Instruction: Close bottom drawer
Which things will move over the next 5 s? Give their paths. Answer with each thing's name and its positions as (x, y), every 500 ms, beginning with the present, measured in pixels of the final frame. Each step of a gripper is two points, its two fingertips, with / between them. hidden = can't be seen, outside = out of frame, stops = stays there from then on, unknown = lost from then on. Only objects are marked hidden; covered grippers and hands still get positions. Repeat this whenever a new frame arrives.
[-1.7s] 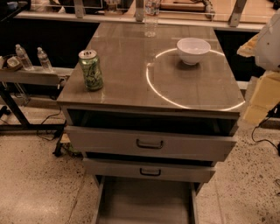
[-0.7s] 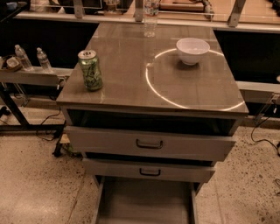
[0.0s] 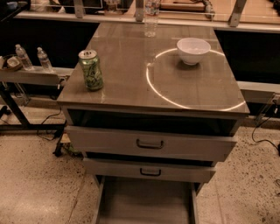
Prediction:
robot gripper with yellow fingers: outside outside outside outside (233, 186)/(245, 220) (228, 192)/(237, 222) (223, 199)/(228, 222) (213, 203)/(217, 222) (204, 210)/(207, 222) (196, 216)/(199, 222) (192, 217)/(194, 222)

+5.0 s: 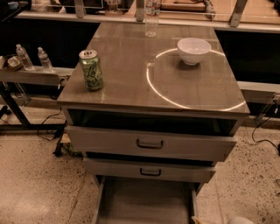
gray drawer with black handle: (147, 202) (147, 202) (147, 202) (147, 202) (147, 202) (147, 202) (147, 202) (147, 201) (147, 198) (147, 195) (147, 195)
robot gripper with yellow fingers: (192, 217)/(194, 222) outside outside outside outside (181, 221)/(183, 222) outside (176, 222)/(176, 222) (173, 222)/(173, 222) (169, 220)/(169, 222) (168, 220)/(168, 222)

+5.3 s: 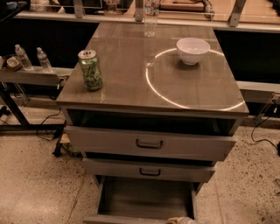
gray drawer with black handle: (147, 195) (147, 195) (147, 195) (147, 195) (147, 195) (147, 195) (147, 195) (147, 194) (147, 191) (148, 186) (148, 182)
robot gripper with yellow fingers: (168, 220)/(168, 222) (175, 221)/(175, 222) (182, 219)/(182, 222) outside outside outside outside outside (165, 222)/(166, 222) (159, 218)/(158, 221) (158, 212)/(156, 215)

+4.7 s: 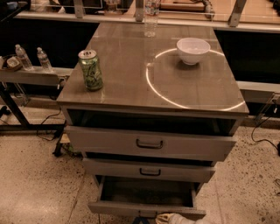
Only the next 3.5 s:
gray drawer with black handle: (148, 185) (148, 181) (149, 177) (149, 173) (149, 170) stops
robot gripper with yellow fingers: (157, 215)/(156, 218) (158, 210)/(157, 213) (161, 205)/(159, 207) (164, 199)/(161, 202) (161, 195)/(159, 198) (160, 193)/(157, 195) (163, 196)/(161, 198) (166, 198)/(164, 200)

